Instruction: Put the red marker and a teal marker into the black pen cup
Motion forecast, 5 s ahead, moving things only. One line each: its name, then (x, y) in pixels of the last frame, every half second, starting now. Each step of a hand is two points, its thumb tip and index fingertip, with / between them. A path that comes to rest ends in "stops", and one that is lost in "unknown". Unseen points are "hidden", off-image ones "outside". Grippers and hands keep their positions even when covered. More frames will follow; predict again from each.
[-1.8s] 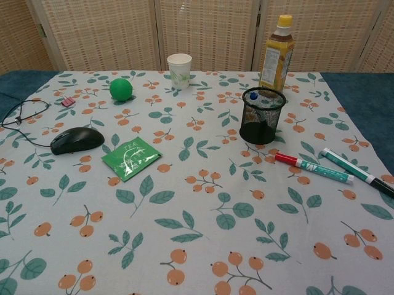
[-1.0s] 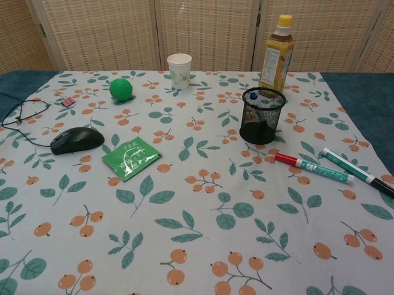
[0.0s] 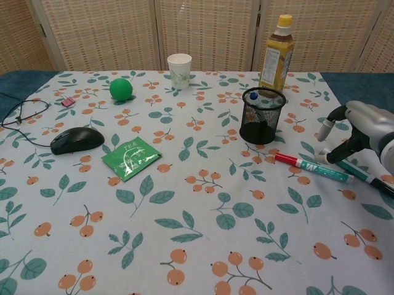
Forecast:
teal marker with red cap: (314, 168) (314, 168) (314, 168) (314, 171) (313, 169) (313, 146) (296, 100) (263, 69) (254, 71) (258, 92) (258, 103)
right robot hand: (316, 158)/(320, 139) (296, 162)/(302, 146) (288, 164)/(294, 152) (284, 166)/(291, 155) (284, 161)/(292, 151) (286, 135)/(296, 124) (273, 86)/(286, 75) (245, 53)/(258, 44) (237, 56)/(247, 46) (246, 68)/(260, 38) (287, 83)/(297, 28)

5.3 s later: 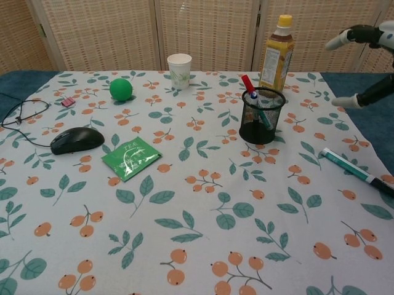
teal marker with black cap: (360, 173) (360, 173) (360, 173) (360, 173) (360, 171) (360, 167) (361, 163) (361, 162) (361, 162) (361, 156) (361, 142)
right robot hand: (333, 102)/(327, 47) (369, 162)/(360, 106) (379, 182)/(374, 129) (379, 192)/(375, 142) (383, 189)/(379, 142) (377, 174)/(373, 136) (364, 155)/(358, 130) (345, 155)/(342, 138) (334, 159)/(334, 147) (331, 155)/(333, 143) (331, 137)/(336, 125)

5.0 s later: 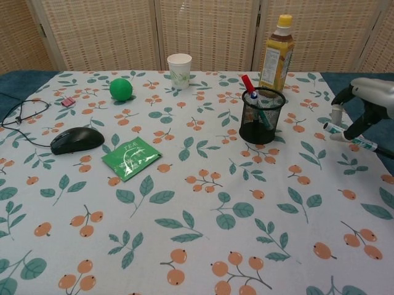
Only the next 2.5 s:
teal marker with black cap: (361, 142) (321, 83) (268, 72) (260, 84) (264, 103) (260, 104)
right robot hand: (331, 137)/(336, 125) (300, 72)/(310, 58) (252, 57)/(262, 46) (251, 68)/(264, 41) (266, 82)/(284, 31) outside

